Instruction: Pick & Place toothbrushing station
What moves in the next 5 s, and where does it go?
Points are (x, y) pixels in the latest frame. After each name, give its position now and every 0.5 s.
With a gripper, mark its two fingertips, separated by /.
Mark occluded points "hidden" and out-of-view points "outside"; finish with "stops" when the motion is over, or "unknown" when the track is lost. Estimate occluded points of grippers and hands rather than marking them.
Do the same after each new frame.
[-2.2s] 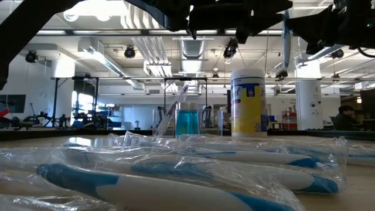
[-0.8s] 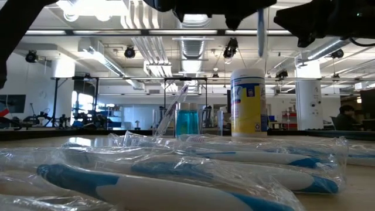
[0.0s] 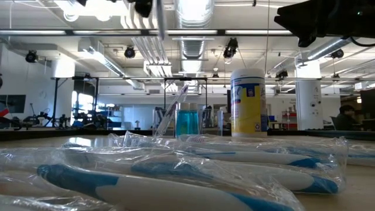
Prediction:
wrapped light blue toothbrush: (159, 4) (125, 35) (128, 32) (136, 44) (152, 75) (166, 100) (166, 102) (168, 103) (176, 105) stops
robot's left gripper: outside (135, 20)/(135, 20) (123, 25)/(122, 25) (157, 28)/(157, 27) (175, 75)/(175, 75) (178, 96)/(178, 96) (178, 101)/(178, 101) (178, 101)/(180, 98) (178, 87)/(180, 83) (163, 61)/(163, 55) (129, 52)/(129, 52)
robot's right gripper: (277, 11)/(274, 18) (276, 13)/(274, 19) (276, 14)/(274, 19) (276, 12)/(274, 17) (276, 13)/(273, 18) (274, 17)/(274, 17) (279, 9)/(276, 14) (283, 2)/(272, 20) (281, 6)/(273, 21) (277, 16)/(276, 16) (277, 15)/(277, 15)

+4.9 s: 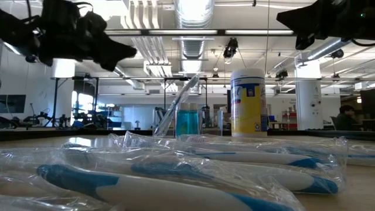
robot's left gripper: (135, 51)/(135, 50) (115, 56)/(115, 56) (114, 58)/(113, 57) (114, 58)/(113, 57) (114, 58)/(113, 57) (114, 58)/(113, 58) (114, 58)/(113, 57) (114, 59)/(113, 58) (114, 59)/(113, 59) (114, 59)/(113, 59) (114, 63)/(113, 62)
robot's right gripper: (276, 16)/(276, 16) (275, 11)/(275, 11) (277, 11)/(272, 19) (275, 14)/(273, 17) (277, 10)/(277, 11) (273, 8)/(266, 20) (271, 16)/(267, 33) (281, 29)/(273, 47) (289, 108)/(279, 111) (295, 138)/(282, 135) (294, 159)/(282, 152)

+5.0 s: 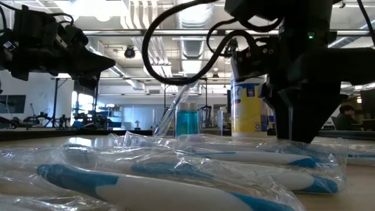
wrapped dark purple toothbrush: (260, 143) (255, 134) (246, 82) (258, 7) (264, 7) (271, 6) (266, 4) (266, 3) (256, 4) (244, 4) (241, 4)
robot's left gripper: (114, 63)/(113, 62) (114, 64)/(113, 63) (114, 65)/(113, 65) (114, 65)/(113, 65) (114, 67)/(113, 66) (129, 25)/(129, 24) (174, 13)/(173, 12) outside outside outside outside
robot's right gripper: (294, 159)/(282, 152) (281, 142)/(279, 141) (262, 61)/(261, 61) outside (263, 8)/(263, 9) outside outside outside outside (250, 3)/(250, 3) (250, 2)/(250, 2)

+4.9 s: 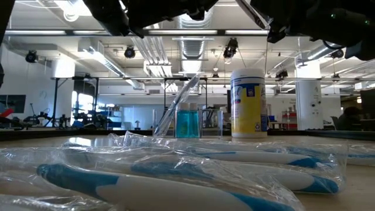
wrapped dark purple toothbrush: (243, 4) (233, 4) (189, 11) (136, 21) (121, 33) (170, 13) (186, 43) (201, 73) (217, 103) stops
robot's left gripper: outside outside outside (140, 9)/(140, 8) (127, 25)/(126, 24) (175, 2)/(175, 1) (226, 56)/(226, 57) (226, 86)/(226, 86) (222, 100)/(223, 101) (219, 102)/(222, 104) (212, 67)/(217, 67)
robot's right gripper: (250, 2)/(250, 2) (251, 4)/(251, 4) (256, 9)/(254, 11) (267, 34)/(267, 34) (277, 44)/(276, 44) (280, 37)/(280, 37) stops

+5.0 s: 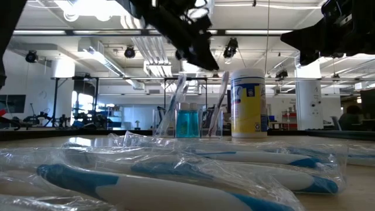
wrapped blue and white toothbrush: (314, 154) (314, 154) (314, 154) (314, 154) (314, 154) (314, 154) (314, 154) (310, 153) (301, 150) (292, 148) (287, 146)
robot's left gripper: (212, 67)/(217, 67) (165, 6)/outside (112, 23)/(112, 22) (101, 35)/(101, 34) (100, 43)/(100, 43) (100, 47)/(100, 47) (100, 50)/(99, 50) stops
robot's right gripper: (280, 37)/(280, 37) (280, 38)/(280, 39) (280, 39)/(280, 39) (280, 39)/(280, 39) (279, 37)/(279, 38) (271, 36)/(271, 36) (270, 53)/(267, 57) (314, 110)/(295, 119) (334, 155)/(312, 160) (302, 156)/(294, 151) (281, 135)/(271, 132)

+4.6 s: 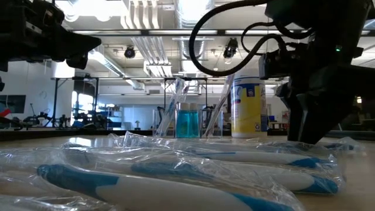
wrapped blue and white toothbrush: (291, 147) (286, 146) (281, 146) (279, 87) (274, 5) (285, 3) (291, 7) (278, 6) (245, 11) (222, 16) (218, 17)
robot's left gripper: (100, 50)/(100, 50) (100, 51)/(100, 51) (100, 53)/(99, 53) (100, 55)/(99, 55) (100, 55)/(100, 54) (100, 56)/(100, 55) (101, 60)/(100, 59) (106, 35)/(106, 35) (142, 22)/(142, 20) (190, 6)/outside (220, 5)/outside
robot's right gripper: (300, 154)/(291, 148) (277, 134)/(268, 131) (277, 162)/(270, 157) (262, 85)/(262, 85) outside outside (296, 6)/(296, 7) (287, 2)/(287, 2) (245, 3)/(245, 3) (218, 10)/(218, 10) (219, 15)/(219, 15)

